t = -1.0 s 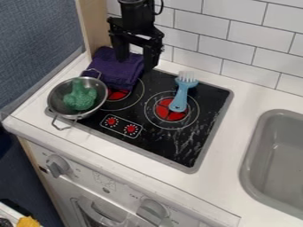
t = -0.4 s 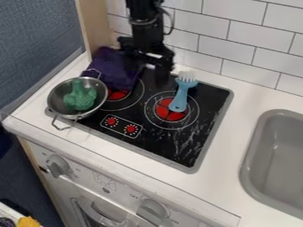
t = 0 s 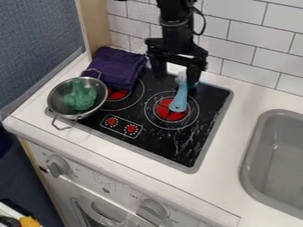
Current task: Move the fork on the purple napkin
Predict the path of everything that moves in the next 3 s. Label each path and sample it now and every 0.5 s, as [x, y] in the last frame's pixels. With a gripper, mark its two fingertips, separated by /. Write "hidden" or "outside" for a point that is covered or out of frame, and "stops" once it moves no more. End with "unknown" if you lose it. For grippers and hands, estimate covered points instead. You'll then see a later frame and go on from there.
blue toy fork with white tines: [183, 91] [183, 91] [183, 91] [182, 91] [146, 62] [123, 45] [116, 44]
black robot gripper: [160, 78]/[192, 87] [162, 87]/[192, 96] [172, 96]/[191, 104] [174, 95]/[189, 100] [138, 65]/[151, 68] [116, 47]/[129, 50] [108, 46]/[122, 49]

